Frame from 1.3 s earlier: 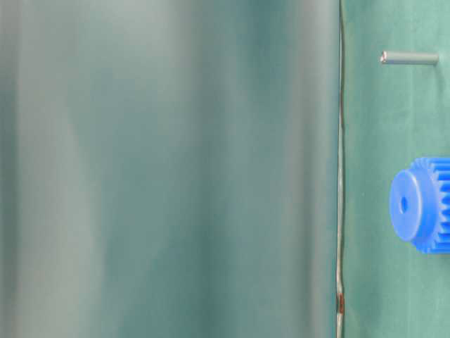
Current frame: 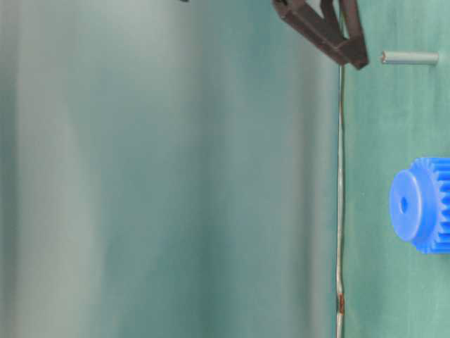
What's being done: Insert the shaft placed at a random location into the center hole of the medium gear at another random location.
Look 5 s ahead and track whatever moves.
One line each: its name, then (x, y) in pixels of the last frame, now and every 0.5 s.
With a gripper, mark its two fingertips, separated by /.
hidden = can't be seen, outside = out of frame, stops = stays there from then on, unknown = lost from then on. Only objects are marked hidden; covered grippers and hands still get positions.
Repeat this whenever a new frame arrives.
silver metal shaft: (410, 58) (410, 58) (408, 58) (371, 62) (333, 66) (324, 66) (327, 110) (330, 185) (349, 200) (372, 202) (395, 204)
black robot gripper: (361, 67)/(344, 63) (394, 63)/(373, 58) (394, 60)/(389, 57) (357, 63)/(353, 61) (319, 67)/(316, 64) (309, 66)/(306, 64) (312, 110)/(309, 107) (315, 185)/(311, 181) (335, 201)/(331, 197) (359, 203)/(355, 199) (383, 206)/(379, 202)

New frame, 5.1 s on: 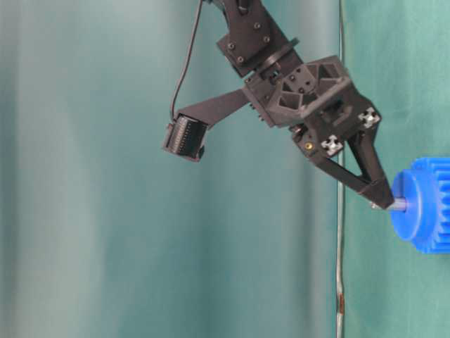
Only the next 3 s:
silver metal shaft: (399, 204) (410, 206) (410, 206) (422, 204) stops
black robot gripper: (388, 206)/(384, 202) (399, 208)/(394, 204) (399, 209)/(394, 204) (381, 219)/(363, 207) (328, 201)/(314, 190) (309, 163)/(296, 154) (315, 128)/(302, 122)

